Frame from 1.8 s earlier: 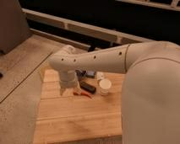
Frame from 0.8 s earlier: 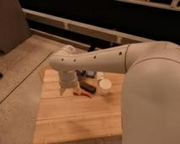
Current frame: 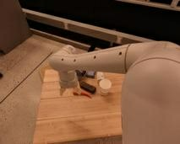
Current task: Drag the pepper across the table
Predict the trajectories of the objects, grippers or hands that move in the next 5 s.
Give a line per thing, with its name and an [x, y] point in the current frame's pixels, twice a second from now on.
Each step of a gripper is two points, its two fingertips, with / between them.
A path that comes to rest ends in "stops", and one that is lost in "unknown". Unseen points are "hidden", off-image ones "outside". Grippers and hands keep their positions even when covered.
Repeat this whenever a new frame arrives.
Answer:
robot's right gripper: [62, 95]/[80, 93] [62, 96]/[79, 93] [59, 102]/[75, 93] [58, 106]/[69, 92] [58, 106]/[66, 90] [64, 99]/[70, 84] [72, 102]/[75, 86] [81, 103]/[81, 89] [83, 102]/[83, 90] [83, 102]/[83, 90] [83, 100]/[82, 87]

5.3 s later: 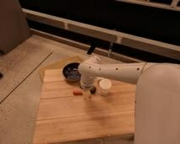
red chili pepper: [83, 94] [83, 94] [82, 94] [83, 94] [84, 94] [84, 94] [84, 93] [80, 91] [74, 90] [68, 89] [59, 87]
robot's right gripper: [84, 100]/[83, 87] [84, 97]/[81, 84] [77, 99]/[74, 87] [79, 103]/[76, 92] [80, 102]/[77, 92] [78, 96]/[78, 94] [77, 93]/[77, 93] [74, 92]/[74, 92] [68, 91]/[67, 90] [62, 91]/[61, 90] [54, 89]/[53, 88]

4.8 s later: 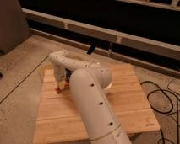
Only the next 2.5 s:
red chili pepper: [64, 88] [52, 86] [40, 84] [36, 83] [36, 83] hidden
robot's right gripper: [58, 89]/[57, 88] [47, 89]/[47, 88] [36, 86]/[35, 85] [34, 88]/[29, 86] [38, 89]/[25, 84] [38, 89]/[25, 83]

